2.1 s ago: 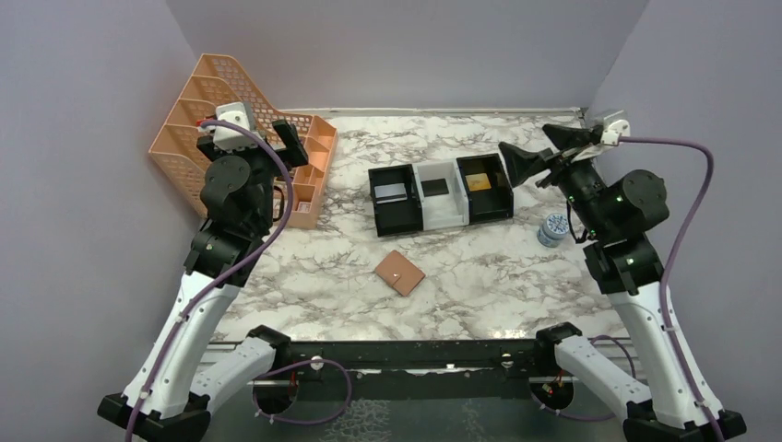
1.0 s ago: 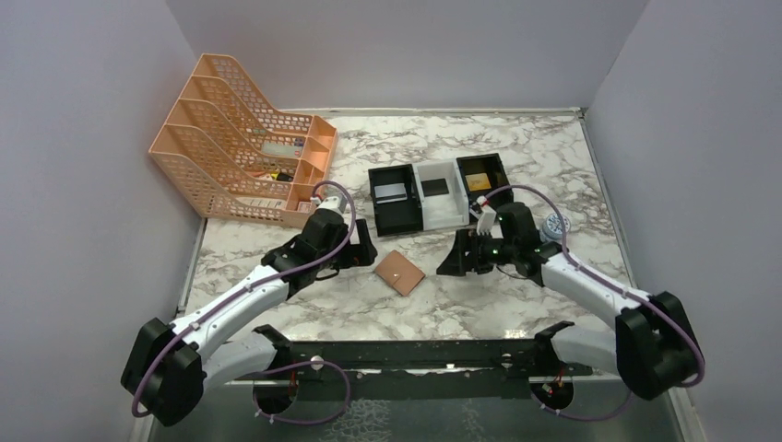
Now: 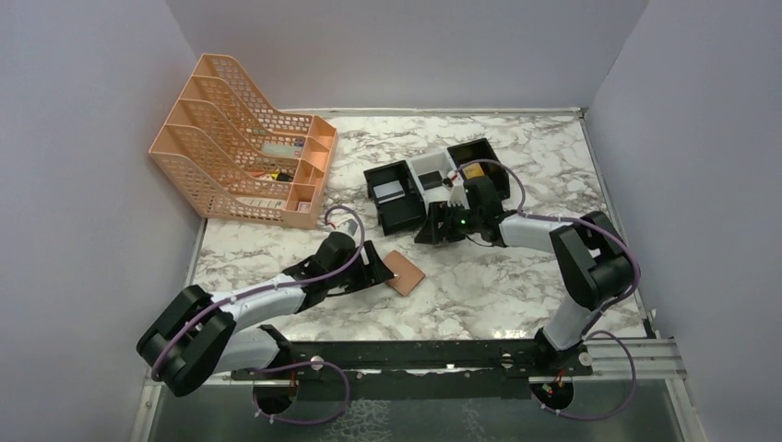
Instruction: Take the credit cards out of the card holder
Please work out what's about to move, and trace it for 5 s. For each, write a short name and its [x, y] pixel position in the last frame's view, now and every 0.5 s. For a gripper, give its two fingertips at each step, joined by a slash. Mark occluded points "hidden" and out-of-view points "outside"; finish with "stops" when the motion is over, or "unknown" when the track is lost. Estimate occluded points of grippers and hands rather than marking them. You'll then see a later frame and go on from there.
brown leather card holder: [401, 272] [406, 273] [412, 276] [418, 277] stops
robot's left gripper: [374, 281]/[393, 275] [390, 279]/[399, 276] [394, 274]/[409, 272] [390, 272]/[412, 272] [397, 276]/[418, 280] [412, 269]/[425, 273] [411, 271]/[423, 275] [413, 272]/[419, 274] [410, 276]/[414, 277] [404, 277]/[409, 278] [387, 277]/[404, 281]
robot's right gripper: [415, 241]/[433, 238] [413, 275]/[423, 272] [421, 286]/[425, 286] [428, 286]/[431, 287] stops

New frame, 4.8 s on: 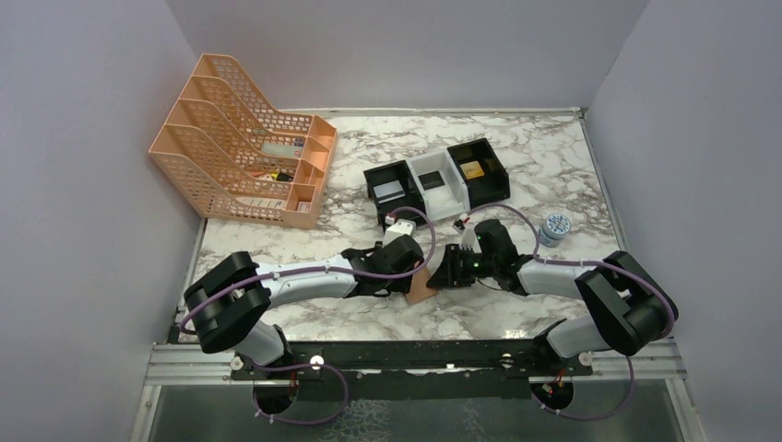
robot's left gripper: [391, 276]/[407, 280] [388, 278]/[402, 280] [394, 279]/[397, 279] [399, 271]/[400, 271] [427, 259]/[427, 260] [394, 277]/[395, 277] [377, 282]/[378, 282] [377, 281]/[381, 280] [367, 296]/[392, 289] [384, 296]/[402, 291] [398, 284]/[399, 284]
robot's right gripper: [428, 283]/[435, 283] [428, 283]/[435, 283] [430, 285]/[437, 285] [428, 273]/[441, 269] [430, 268]/[445, 267] [434, 264]/[450, 263] [425, 277]/[430, 276] [413, 286]/[418, 285] [411, 285]/[417, 284] [410, 285]/[416, 284] [415, 276]/[424, 275]

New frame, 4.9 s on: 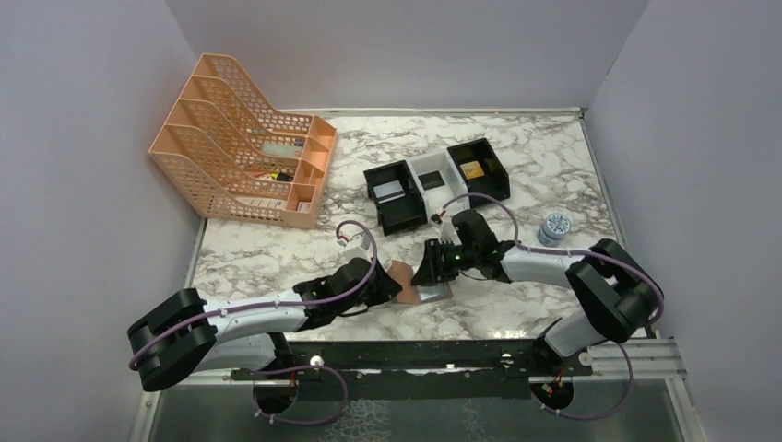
robot's left gripper: [398, 286]/[401, 286] [396, 284]/[396, 284] [393, 287]/[394, 287] [392, 289]/[393, 289] [393, 290]/[393, 290] [395, 289]/[396, 289] [395, 288]/[398, 288] [382, 290]/[394, 288] stops
robot's right gripper: [412, 282]/[419, 280] [422, 272]/[435, 270] [422, 275]/[434, 274] [425, 278]/[438, 276] [425, 281]/[436, 280] [420, 283]/[432, 281] [405, 286]/[415, 284] [401, 285]/[414, 284] [402, 282]/[415, 281] [403, 277]/[416, 277] [396, 278]/[410, 281]

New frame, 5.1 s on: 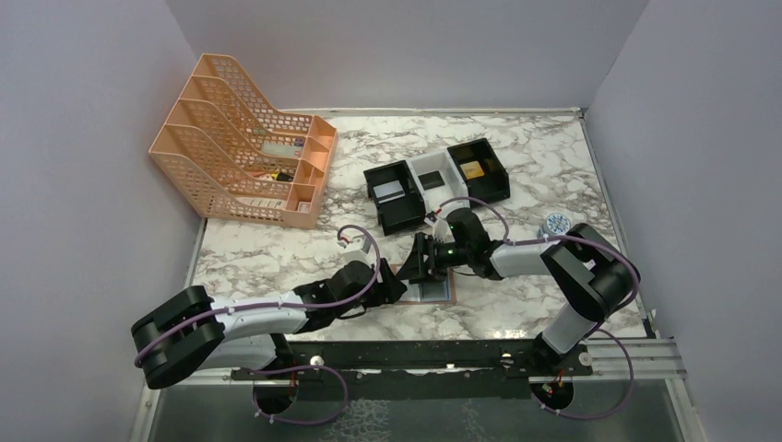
robot's left gripper: [385, 289]/[405, 286] [389, 290]/[402, 288] [395, 290]/[400, 289] [397, 291]/[399, 291] [399, 291]/[400, 291] [401, 291]/[402, 291] [401, 291]/[402, 291] [401, 291]/[402, 291] [401, 291]/[402, 291] [390, 289]/[397, 288] [391, 285]/[399, 285]
robot's right gripper: [396, 278]/[409, 281] [395, 274]/[408, 278] [417, 268]/[431, 269] [432, 276]/[446, 277] [435, 279]/[450, 279] [431, 280]/[445, 280] [428, 276]/[441, 277] [420, 276]/[432, 277] [410, 279]/[421, 280] [410, 270]/[421, 271] [413, 284]/[425, 285]

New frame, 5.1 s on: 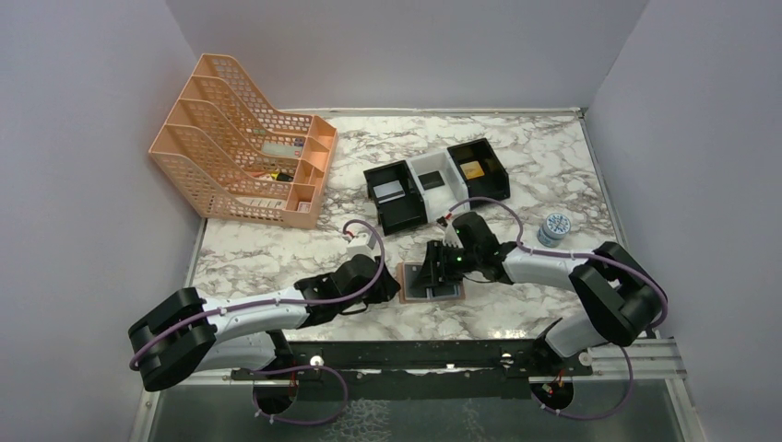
robot's left gripper: [391, 285]/[399, 285] [409, 284]/[416, 285] [408, 288]/[412, 289] [408, 289]/[411, 289] [409, 288]/[411, 288] [410, 288]/[411, 288] [409, 288]/[410, 288] [409, 287]/[410, 287] [409, 287]/[410, 287] [406, 287]/[411, 287] [402, 284]/[414, 286]
robot's right gripper: [415, 283]/[427, 284] [417, 282]/[428, 283] [420, 279]/[430, 279] [423, 279]/[432, 280] [426, 276]/[434, 276] [426, 278]/[432, 278] [428, 276]/[429, 276] [429, 276]/[430, 276] [431, 274]/[433, 274] [431, 281]/[432, 281] [431, 282]/[433, 283]

